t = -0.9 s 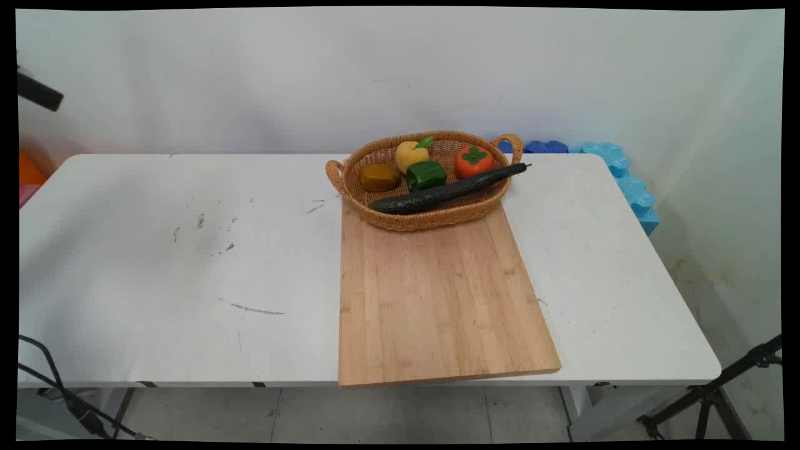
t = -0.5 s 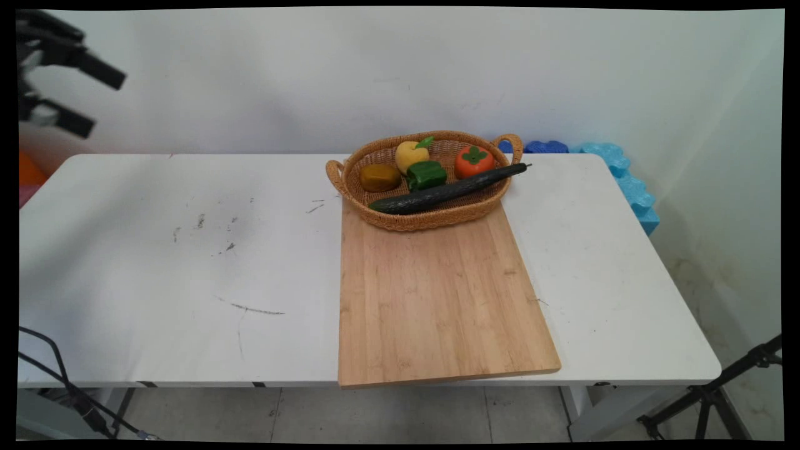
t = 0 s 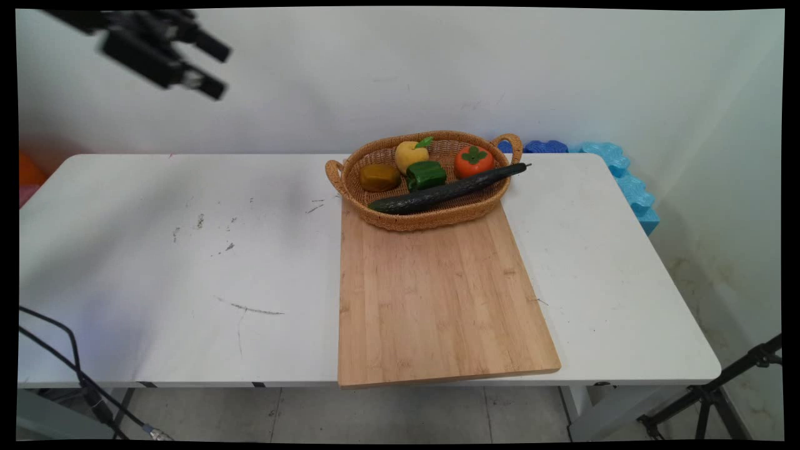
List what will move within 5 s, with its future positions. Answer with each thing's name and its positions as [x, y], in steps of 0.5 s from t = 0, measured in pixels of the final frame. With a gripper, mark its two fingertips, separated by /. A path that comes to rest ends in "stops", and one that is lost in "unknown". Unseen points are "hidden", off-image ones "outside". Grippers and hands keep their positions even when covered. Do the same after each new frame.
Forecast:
long dark green cucumber: [448, 191] [448, 191] [448, 191] [448, 191] [448, 191] [448, 190] [452, 185] [461, 149] [452, 136] [434, 146] [416, 190]
black two-finger gripper: [228, 55]/[221, 93] [318, 62]/[330, 96] [364, 114]/[379, 145] [386, 163]/[397, 187] [398, 174]/[401, 196] [410, 185]/[406, 204] [413, 183]/[412, 203] [412, 154]/[414, 174] [394, 143]/[399, 164] [371, 153]/[377, 176] [361, 196]/[363, 218]

